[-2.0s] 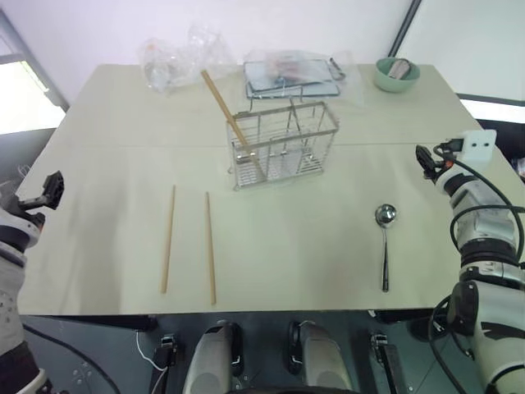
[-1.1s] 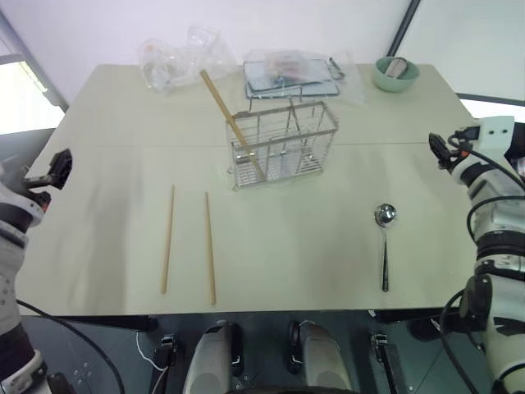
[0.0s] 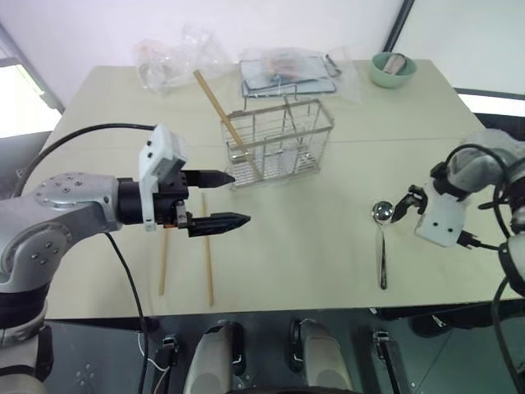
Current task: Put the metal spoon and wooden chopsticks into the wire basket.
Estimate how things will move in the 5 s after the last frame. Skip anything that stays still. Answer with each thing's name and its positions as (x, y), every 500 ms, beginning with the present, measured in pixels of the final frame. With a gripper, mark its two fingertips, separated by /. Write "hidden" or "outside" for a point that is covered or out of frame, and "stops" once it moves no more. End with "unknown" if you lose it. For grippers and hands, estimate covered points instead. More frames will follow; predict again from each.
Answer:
metal spoon: (385, 245) (385, 245) (374, 245) (342, 133) (304, 57) (304, 135) stops
wooden chopstick: (168, 239) (168, 239) (168, 239) (168, 239) (168, 239) (168, 239) (168, 239) (168, 239) (168, 239) (158, 235) (142, 160)
left gripper: (235, 180)/(251, 218) (235, 177)/(251, 215) (232, 169)/(249, 205) (213, 149)/(233, 182) (216, 132)/(235, 167) (212, 124)/(234, 161) (197, 153)/(217, 176) (178, 189)/(195, 197) (169, 209)/(184, 207) (162, 203)/(169, 203) (132, 137)/(138, 136)
right gripper: (397, 207)/(391, 222) (378, 213)/(371, 231) (376, 231)/(372, 237) (345, 136)/(344, 141) (302, 71)/(299, 76) (318, 76)/(299, 89) (319, 104)/(309, 123) (317, 140)/(320, 166) (317, 162)/(325, 192) (319, 161)/(326, 191) (330, 158)/(333, 186)

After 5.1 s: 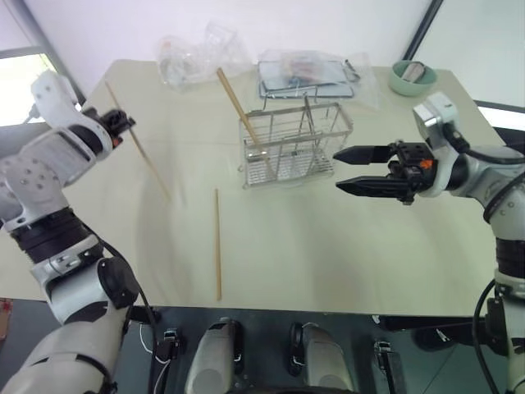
wooden chopstick: (138, 141) (201, 85) (254, 84) (265, 109) (272, 124) stops
wooden chopstick: (211, 248) (211, 248) (211, 248) (211, 248) (211, 248) (211, 248) (211, 227) (214, 124) (217, 21) (248, 27) (257, 69)
left gripper: (126, 121)/(131, 120) (187, 32)/(192, 33) (229, 16)/(235, 15) (201, 45)/(210, 44) (176, 131)/(187, 129) (209, 205)/(224, 204) (210, 212)/(223, 213) outside outside outside outside
right gripper: (332, 157)/(335, 185) (338, 148)/(338, 174) (342, 141)/(339, 166) (341, 139)/(337, 163) (339, 140)/(335, 163) (336, 144)/(331, 166) (340, 143)/(334, 165) (344, 142)/(337, 163) (347, 141)/(340, 162) (354, 137)/(345, 158) (359, 132)/(349, 153)

